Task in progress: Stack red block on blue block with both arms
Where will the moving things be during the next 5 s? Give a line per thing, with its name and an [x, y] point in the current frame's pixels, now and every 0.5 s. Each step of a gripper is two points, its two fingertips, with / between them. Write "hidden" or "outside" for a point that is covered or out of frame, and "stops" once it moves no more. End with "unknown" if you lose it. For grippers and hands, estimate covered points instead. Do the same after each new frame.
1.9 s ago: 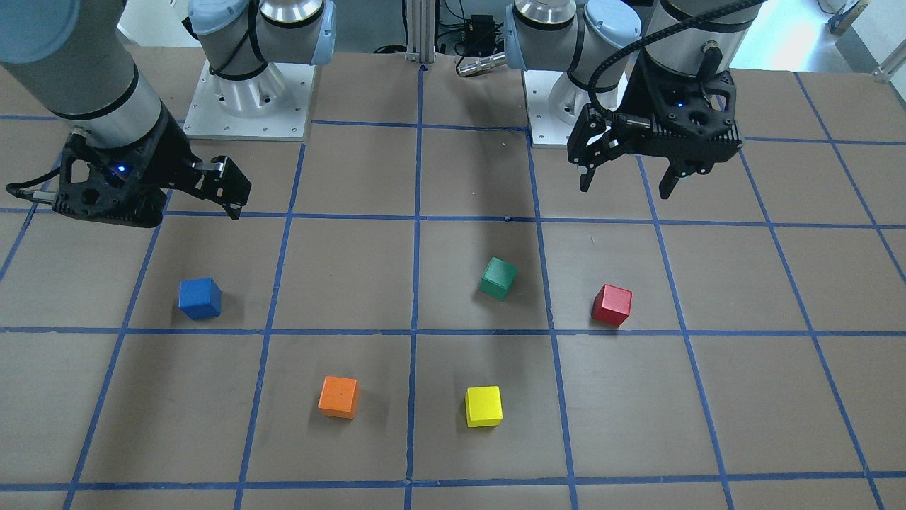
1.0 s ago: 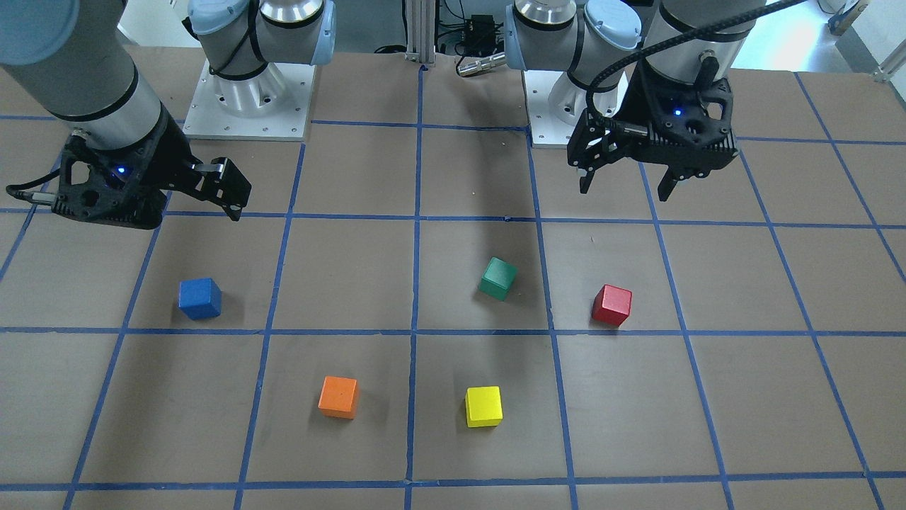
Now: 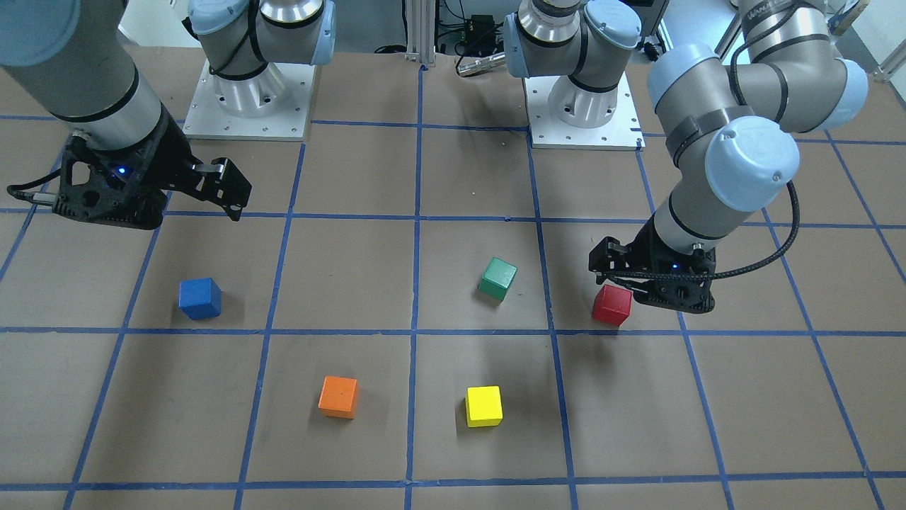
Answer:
red block: [612, 305] [612, 305] [611, 305] [603, 313] [580, 319] [495, 310] [431, 305] [425, 310] [419, 316] stops
robot's left gripper: [657, 287]/[601, 278] [651, 303]/[600, 294] [637, 307]/[589, 298] [630, 316]/[601, 310] [599, 323]/[567, 316] [496, 312]/[463, 308] [442, 307]/[411, 305] [434, 321]/[399, 318] [467, 323]/[409, 316] [584, 276]/[519, 262] [639, 208]/[569, 195]
robot's right gripper: [237, 215]/[168, 207] [237, 215]/[168, 207] [236, 215]/[168, 207] [237, 215]/[168, 207] [238, 215]/[169, 207] [238, 215]/[169, 207] [235, 216]/[167, 207] [232, 217]/[164, 208] [232, 220]/[164, 211] [239, 238]/[173, 228] [272, 282]/[208, 275]

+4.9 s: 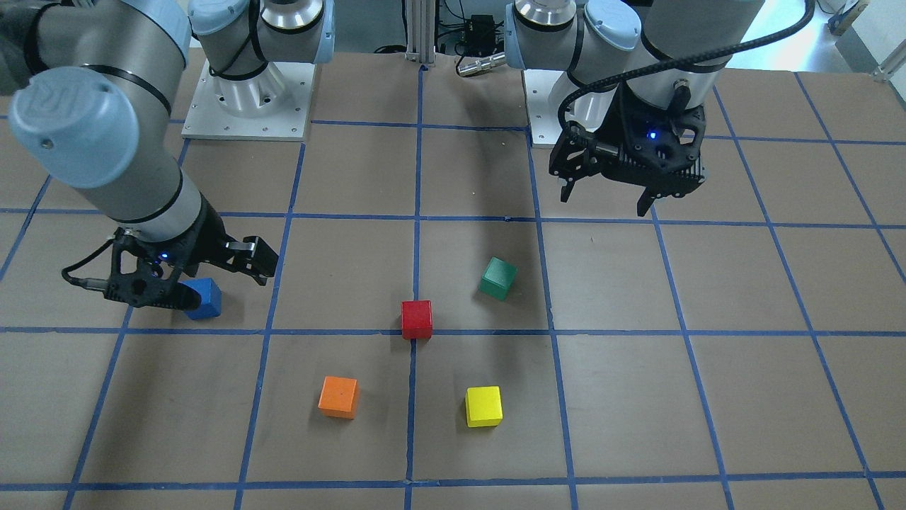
red block: [416, 319] [416, 319] [416, 319] [416, 319] [416, 319] [416, 318] [397, 314] [330, 307] [264, 299] [216, 292] [183, 283]
robot's left gripper: [634, 214]/[565, 201] [647, 207]/[579, 196] [655, 205]/[585, 195] [657, 207]/[587, 197] stops
robot's right gripper: [262, 278]/[198, 269] [331, 292]/[268, 291] [389, 309]/[331, 305] [428, 313]/[374, 311] [443, 315]/[391, 315] [440, 313]/[390, 313] [430, 317]/[400, 317] [408, 314]/[376, 313] [299, 299]/[264, 294] [226, 288]/[191, 283] [195, 279]/[161, 279]

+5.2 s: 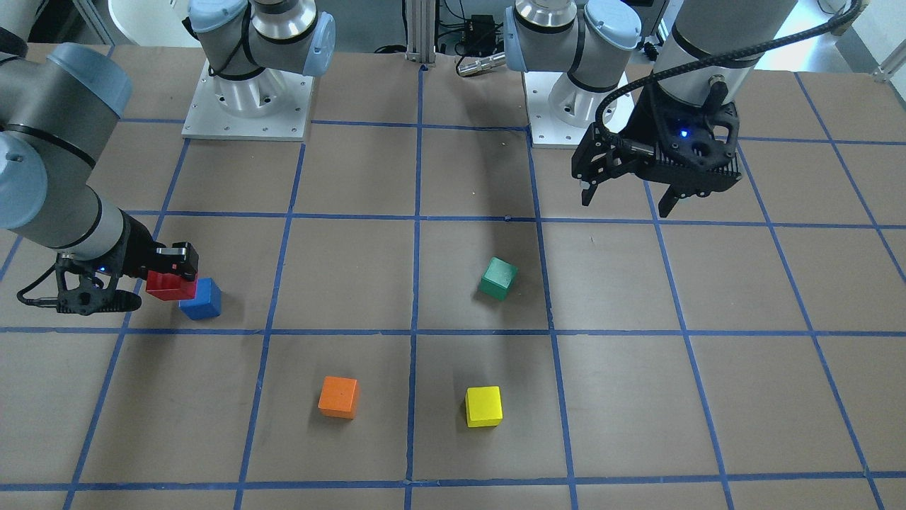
robot's right gripper: [192, 276]/[158, 278] [196, 284]/[162, 288] [199, 284]/[166, 289] [200, 282]/[167, 287] [200, 277]/[168, 282] [203, 276]/[170, 281] [203, 276]/[169, 281] [208, 275]/[159, 282] [185, 278]/[123, 285] [165, 257]/[95, 260] [204, 238]/[131, 238]

